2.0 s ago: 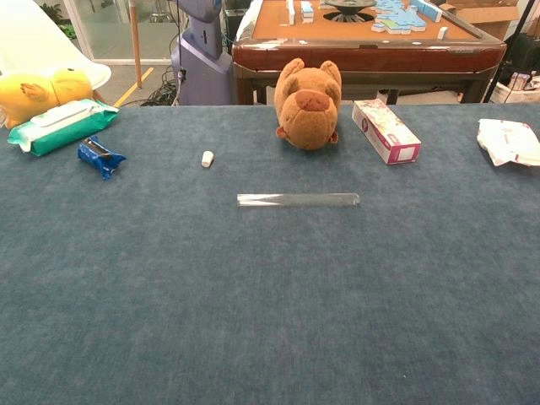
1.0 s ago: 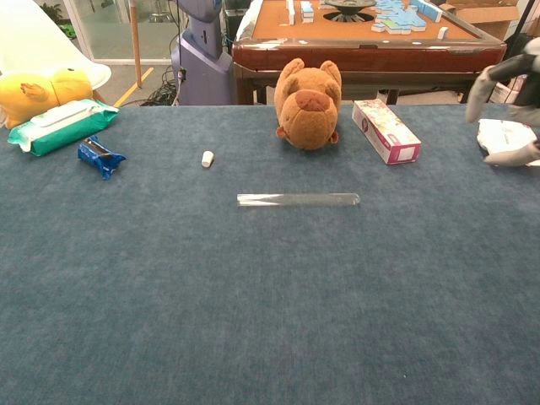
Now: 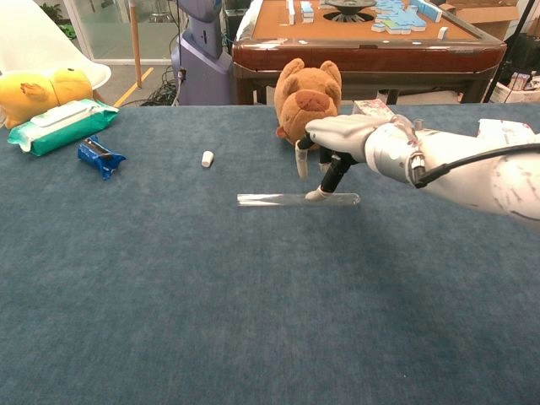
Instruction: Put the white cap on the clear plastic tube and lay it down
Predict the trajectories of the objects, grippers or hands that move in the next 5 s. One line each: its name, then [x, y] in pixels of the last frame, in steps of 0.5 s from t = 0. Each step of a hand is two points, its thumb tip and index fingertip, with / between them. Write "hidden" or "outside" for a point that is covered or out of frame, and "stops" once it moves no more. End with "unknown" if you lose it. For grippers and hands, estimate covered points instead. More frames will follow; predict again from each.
clear plastic tube: [298, 200] [298, 200] [298, 200] [298, 199] [296, 194] [336, 134] [429, 64] [454, 72] [441, 95] [444, 104] [449, 109]
left robot hand: outside outside outside outside outside outside [88, 124]/[117, 111] [149, 134]/[182, 129] [175, 144]/[205, 136] [187, 149]/[211, 140] [192, 153]/[212, 148]
right robot hand: [307, 197]/[303, 176] [298, 203]/[297, 187] [293, 206]/[293, 191] [289, 207]/[291, 193] [286, 201]/[290, 188] [329, 140]/[333, 129] [423, 67]/[428, 55] [450, 78]/[453, 65] [437, 102]/[440, 89] [439, 111]/[443, 99] [444, 115]/[447, 102]

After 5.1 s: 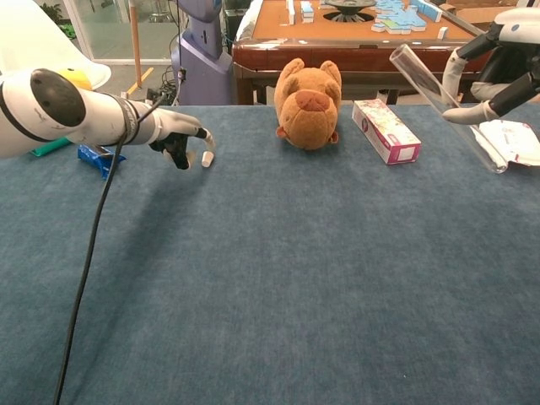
clear plastic tube: [450, 110] [451, 109] [451, 107] [452, 105] [457, 106] [461, 106] [464, 105] [467, 106] [469, 106] [470, 108] [468, 102]
left robot hand: [193, 154]/[212, 149] [192, 160]/[212, 154] [187, 159]/[210, 154] [184, 154]/[205, 144] [193, 165]/[203, 147] [196, 169]/[204, 153] [199, 169]/[205, 157] [200, 169]/[206, 158] [201, 169]/[206, 159] [203, 166]/[207, 156] [208, 154]/[210, 144]
right robot hand: [445, 116]/[448, 103] [446, 115]/[449, 103] [446, 113]/[450, 101] [447, 111]/[451, 100] [452, 112]/[455, 100] [456, 111]/[459, 100] [459, 111]/[463, 100] [461, 111]/[465, 100] [463, 111]/[467, 100] [465, 113]/[469, 101] [464, 107]/[467, 96]

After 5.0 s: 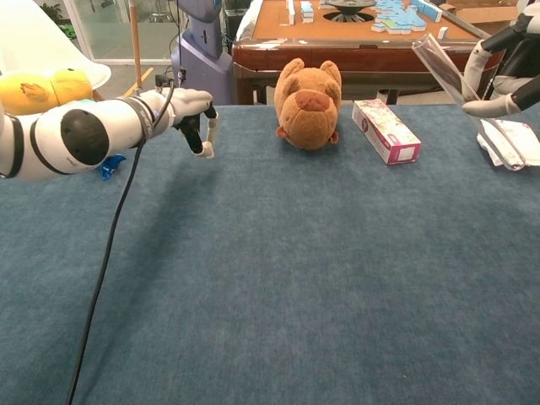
clear plastic tube: [468, 102] [403, 107] [323, 127] [267, 131] [237, 136] [223, 132] [218, 133] [218, 136] [220, 138] [226, 140] [264, 156]
small white cap: [208, 150] [197, 123] [131, 89] [112, 70] [116, 49] [141, 51] [161, 59] [167, 67] [165, 82] [152, 105] [188, 148]
left robot hand: [208, 154]/[210, 144] [198, 125]/[201, 116] [130, 90]/[133, 80] [109, 71]/[113, 61] [111, 51]/[117, 40] [137, 52]/[143, 42] [156, 60]/[163, 50] [162, 67]/[169, 58] [164, 75]/[179, 59] [160, 80]/[195, 45] [129, 84]/[164, 31]
right robot hand: [464, 107]/[467, 96] [399, 114]/[402, 103] [319, 133]/[325, 122] [264, 138]/[271, 128] [233, 141]/[242, 132] [218, 137]/[228, 128] [213, 139]/[223, 130] [213, 141]/[222, 132] [213, 142]/[221, 132] [215, 142]/[224, 132] [250, 160]/[256, 148]

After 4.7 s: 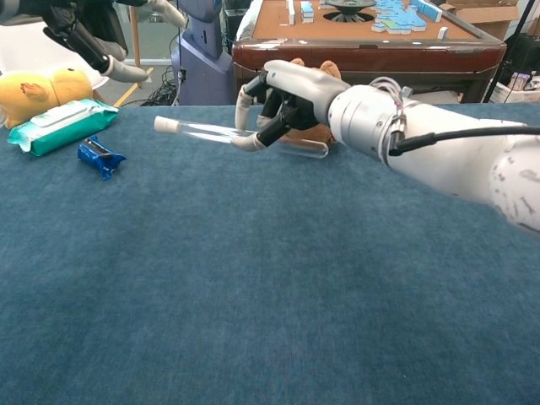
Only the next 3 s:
clear plastic tube: [247, 138] [275, 167] [286, 195] [276, 212] stops
small white cap: [167, 126] [201, 164] [218, 197] [210, 212] stops
left robot hand: [147, 77]/[184, 24] [117, 89]/[151, 36] [100, 99]/[132, 46] [99, 105]/[131, 52] [91, 106]/[122, 55] [38, 103]/[65, 54] outside
right robot hand: [233, 142]/[240, 131] [261, 173]/[266, 160] [272, 202]/[276, 189] [263, 222]/[265, 203] [267, 216]/[263, 184] [340, 142]/[334, 109] outside

